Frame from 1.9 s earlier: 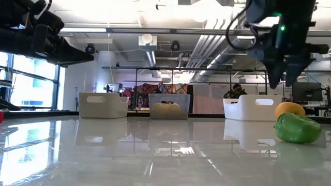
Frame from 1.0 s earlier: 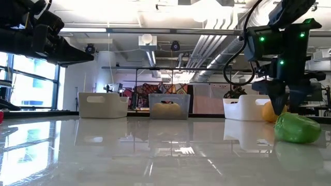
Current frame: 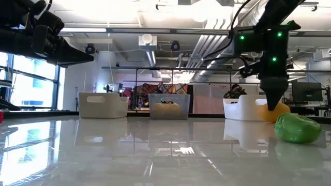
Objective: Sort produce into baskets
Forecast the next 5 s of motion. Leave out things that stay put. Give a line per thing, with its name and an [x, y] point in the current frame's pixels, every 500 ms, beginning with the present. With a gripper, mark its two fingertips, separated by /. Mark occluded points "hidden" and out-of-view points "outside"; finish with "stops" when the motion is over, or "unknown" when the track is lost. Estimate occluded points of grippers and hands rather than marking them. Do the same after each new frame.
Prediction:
orange-yellow mango: [274, 113] [256, 104] [239, 96] [200, 86] [170, 88] [174, 95] [175, 99] [173, 104] [174, 108] stops
robot's left gripper: [94, 59]/[94, 59] [93, 60]/[93, 60] [93, 60]/[93, 60] [93, 60]/[93, 60] [93, 60]/[93, 60] [93, 60]/[93, 60] [93, 60]/[93, 60] [93, 60]/[93, 60] [93, 61]/[93, 61] [92, 59]/[92, 59] [86, 47]/[86, 47]
robot's right gripper: [270, 111]/[271, 105] [271, 113]/[270, 108] [268, 109]/[267, 106] [185, 71]/[189, 70] [167, 87]/[169, 84] [171, 93]/[175, 92] [174, 95]/[180, 95] [174, 95]/[183, 95] [181, 76]/[184, 75] [203, 87]/[203, 87] [219, 91]/[219, 91]

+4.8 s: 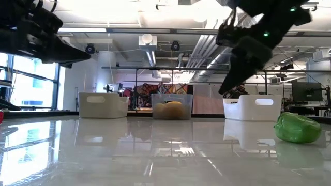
small red fruit: [1, 117] [1, 117] [1, 117] [1, 117] [1, 117] [10, 117] [25, 118] [39, 113] [91, 84] [140, 47] [145, 39]
robot's left gripper: [90, 57]/[90, 57] [73, 37]/[73, 37] [3, 67]/outside outside [3, 105]/outside outside [16, 111]/[3, 113] [10, 117]/[10, 117] [95, 88]/[95, 88] [132, 50]/[132, 50] [134, 42]/[134, 42]
robot's right gripper: [219, 94]/[219, 94] [218, 90]/[218, 90] [219, 90]/[219, 90] [219, 89]/[219, 89] [219, 89]/[219, 89] [219, 89]/[219, 89] [218, 88]/[218, 88] [218, 88]/[218, 88] [201, 77]/[201, 77] [168, 38]/[168, 40] [152, 26]/[152, 30]

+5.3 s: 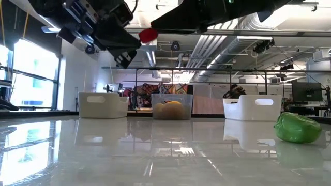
small red fruit: [148, 35] [156, 35] [179, 35] [228, 70] hidden hidden hidden hidden hidden hidden hidden
robot's left gripper: [140, 45]/[140, 45] [148, 44]/[148, 44] [150, 71]/[146, 66] [155, 65]/[151, 60] [156, 64]/[152, 59] [156, 64]/[152, 59] [156, 64]/[152, 59] [156, 64]/[152, 59] [155, 64]/[151, 59] [155, 64]/[151, 59] [154, 67]/[149, 62]
robot's right gripper: [152, 26]/[152, 29] [154, 35]/[154, 36] [175, 36]/[176, 36] [230, 77]/[232, 76] [241, 103]/[244, 103] [241, 102]/[247, 100] [242, 76]/[241, 77] [309, 89]/[291, 94] [322, 99]/[279, 100] [316, 122]/[283, 117] [293, 120]/[282, 118]

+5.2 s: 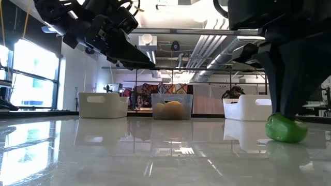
green pepper: [286, 128] [248, 123] [239, 122] [240, 122] [236, 121] [201, 115] [135, 85] [112, 79] [111, 87] hidden hidden
robot's left gripper: [154, 67]/[149, 62] [154, 66]/[151, 62] [144, 65]/[141, 62] [142, 65]/[139, 63] [141, 67]/[138, 65] [126, 49]/[123, 46] [106, 39]/[104, 37] [103, 36]/[102, 33] stops
robot's right gripper: [282, 119]/[280, 118] [246, 108]/[246, 108] [237, 106]/[236, 105] [247, 108]/[226, 103] [252, 131]/[234, 126] [214, 123]/[208, 121] [129, 88]/[129, 87] [108, 80]/[111, 79] [111, 89]/[114, 88] [109, 90]/[115, 89] [109, 82]/[115, 80]

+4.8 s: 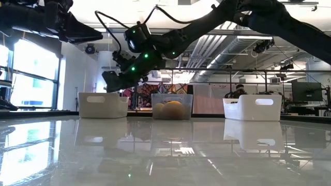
yellow mango: hidden hidden hidden hidden hidden hidden hidden hidden hidden [148, 69] [159, 82]
robot's left gripper: [103, 37]/[102, 35] [101, 32]/[98, 29] [97, 32]/[92, 28] [48, 36]/[46, 34] outside outside outside outside [40, 92]/[19, 90] [133, 72]/[132, 72] [152, 79]/[154, 79]
robot's right gripper: [108, 90]/[117, 88] [118, 81]/[119, 81] [146, 56]/[146, 56] [157, 56]/[157, 56] [158, 59]/[158, 59] [159, 61]/[159, 61] [159, 61]/[159, 61] [160, 62]/[160, 62] [164, 65]/[164, 65] [187, 60]/[187, 60] [200, 63]/[200, 63]

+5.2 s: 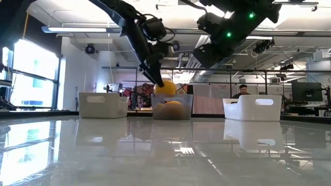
yellow mango: [165, 89] [164, 94] [163, 101] [163, 108] [163, 108] [163, 108] [163, 109] stops
robot's left gripper: [158, 85]/[160, 85] [157, 89]/[159, 89] [164, 88]/[166, 86] [164, 72]/[165, 71] [143, 61]/[144, 59] [138, 63]/[138, 62] [139, 63]/[139, 62] [139, 63]/[139, 62] [139, 63]/[139, 62] [140, 59]/[140, 57] [137, 57]/[137, 56]
robot's right gripper: [204, 64]/[204, 64] [204, 65]/[204, 65] [203, 66]/[203, 66] [184, 66]/[184, 66] [175, 78]/[175, 78] [172, 87]/[172, 87] [169, 99]/[169, 99] [163, 99]/[163, 99] [158, 93]/[158, 93] [155, 75]/[155, 75] [198, 64]/[198, 64]

